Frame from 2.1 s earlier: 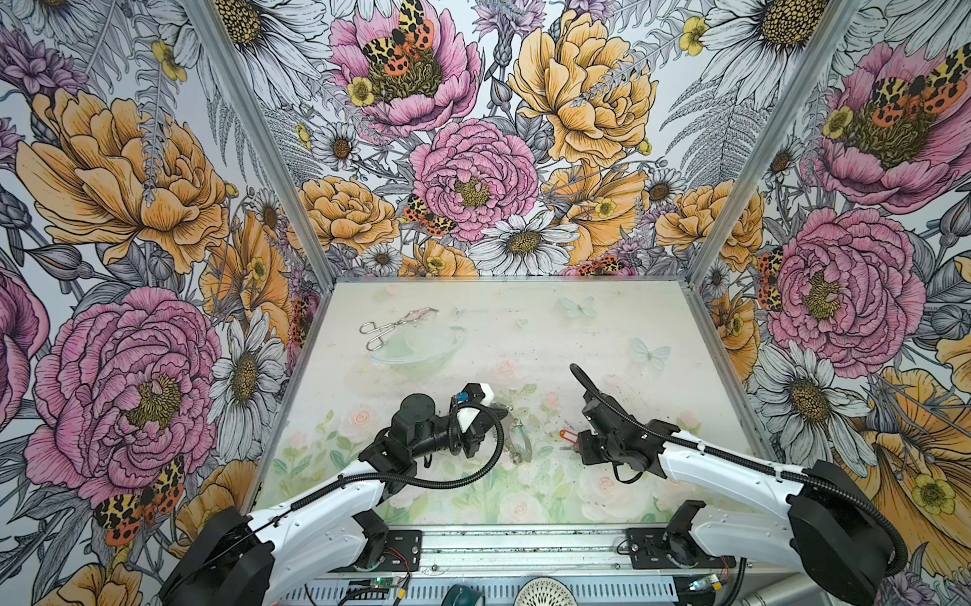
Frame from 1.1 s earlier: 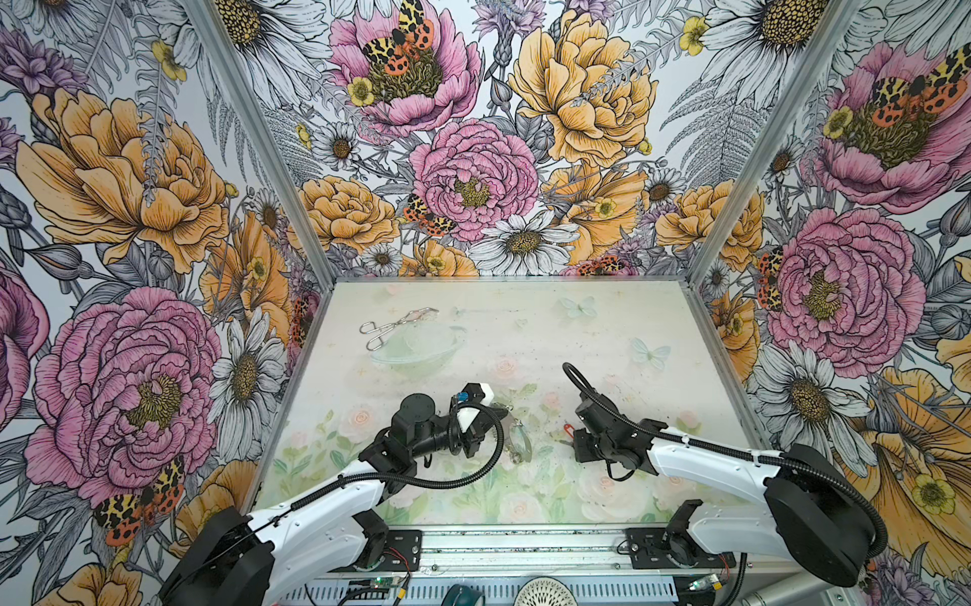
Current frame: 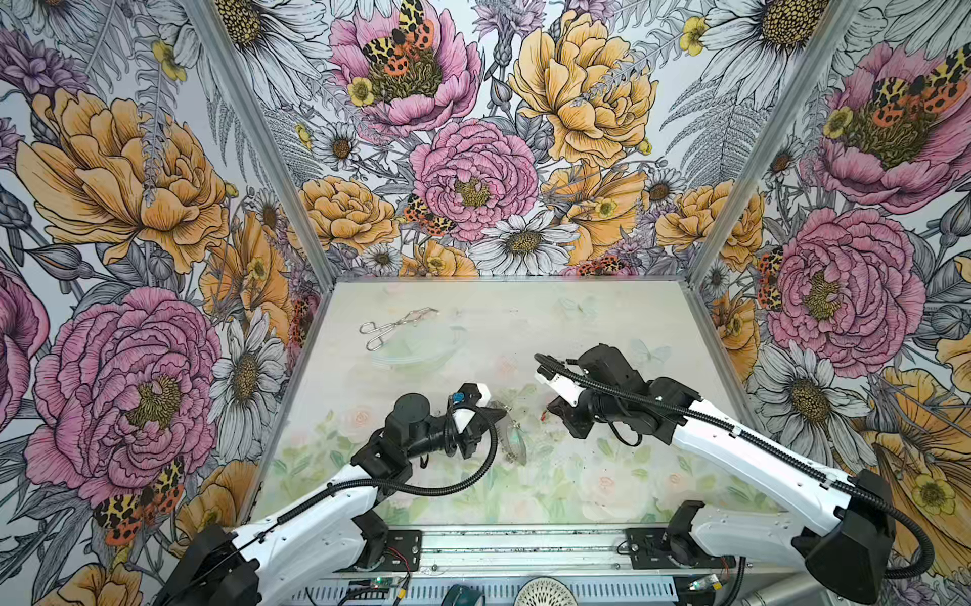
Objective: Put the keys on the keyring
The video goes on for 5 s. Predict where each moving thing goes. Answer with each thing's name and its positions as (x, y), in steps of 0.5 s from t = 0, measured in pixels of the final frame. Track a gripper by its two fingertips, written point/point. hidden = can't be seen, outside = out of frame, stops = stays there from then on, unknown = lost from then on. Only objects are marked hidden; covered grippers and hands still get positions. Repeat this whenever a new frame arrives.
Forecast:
red-headed key: (546, 414) (537, 421) (528, 422) (524, 424) (521, 426) (519, 428) (518, 430) (520, 429) (535, 433) (554, 439) hidden
robot's right gripper: (550, 408)/(551, 408) (541, 417)/(541, 416) (533, 419)/(533, 418) (526, 424)/(527, 423) (525, 423)/(525, 422) (523, 425)/(524, 424) (523, 427)/(523, 426) (524, 425)/(525, 424) (539, 413)/(539, 412) (574, 450)/(575, 450) (578, 449)/(579, 448)

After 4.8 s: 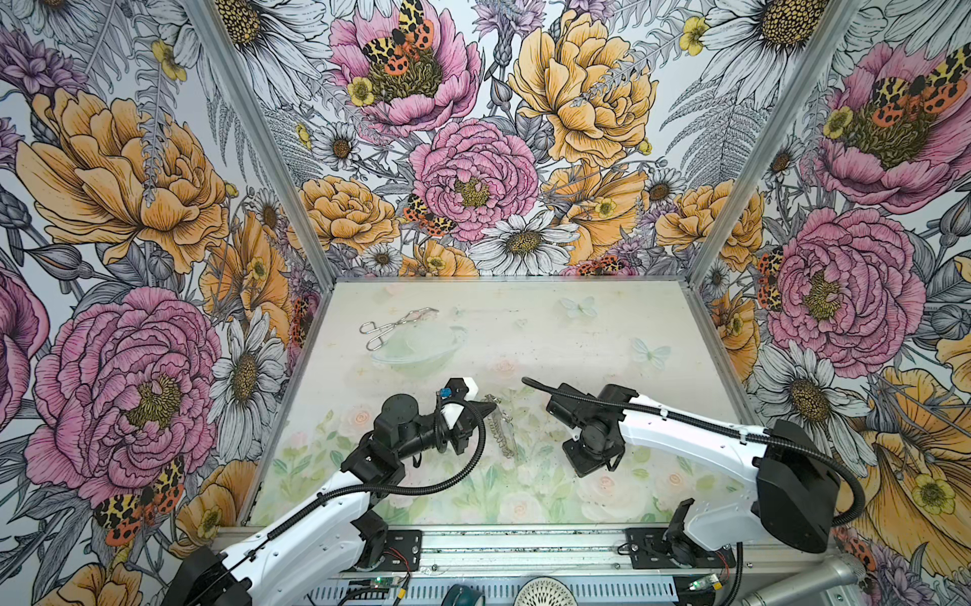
robot's right gripper: (585, 464)/(586, 463) (571, 428)/(572, 428) (564, 422)/(565, 422) (560, 421)/(566, 417) (563, 424)/(569, 421) (560, 425)/(565, 423) (564, 423)/(565, 423) (581, 442)/(582, 441) (580, 443)/(581, 442) (573, 436)/(580, 431) (580, 445)/(585, 443)

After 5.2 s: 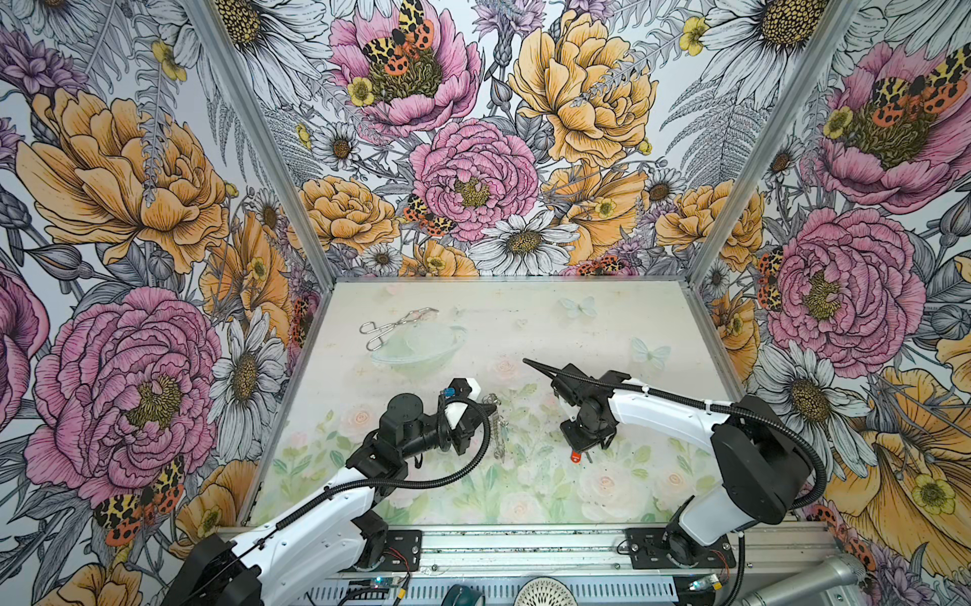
red-headed key: (578, 454) (578, 454) (580, 454) (581, 453) (581, 451) (581, 453) (580, 453) (572, 440) (563, 427) (555, 414) (544, 424)
robot's right gripper: (577, 445)/(582, 442) (578, 442)/(579, 441) (577, 442)/(578, 441) (581, 443)/(582, 442) (578, 433)/(585, 428) (585, 444)/(592, 442) (580, 442)/(584, 442) (579, 440)/(581, 440) (579, 438)/(580, 438) (564, 422)/(565, 422) (546, 427)/(546, 426)

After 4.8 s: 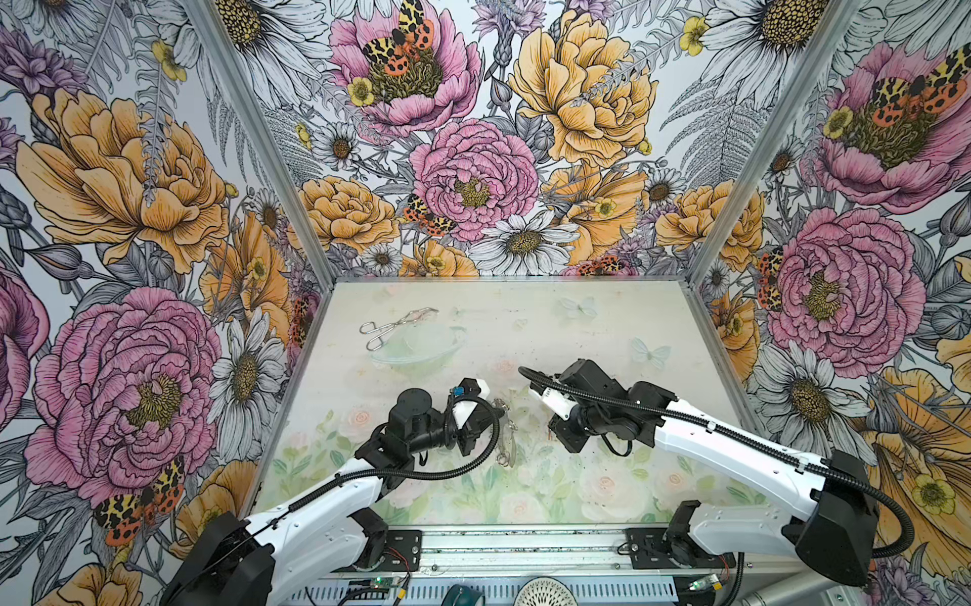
large metal keyring: (505, 436) (508, 441) (510, 445) (513, 446) (518, 458) (519, 460) (520, 463) stops
robot's left gripper: (503, 413)/(503, 413) (510, 424)/(510, 424) (513, 430)/(513, 430) (515, 428)/(515, 428) (515, 430)/(515, 430) (516, 437)/(517, 437) stops
robot's right gripper: (551, 426)/(552, 426) (537, 425)/(538, 424) (527, 424)/(527, 423) (529, 424)/(529, 423) (538, 424)/(538, 423) (535, 428)/(535, 427) (530, 434)/(530, 433) (529, 438)/(530, 437) stops

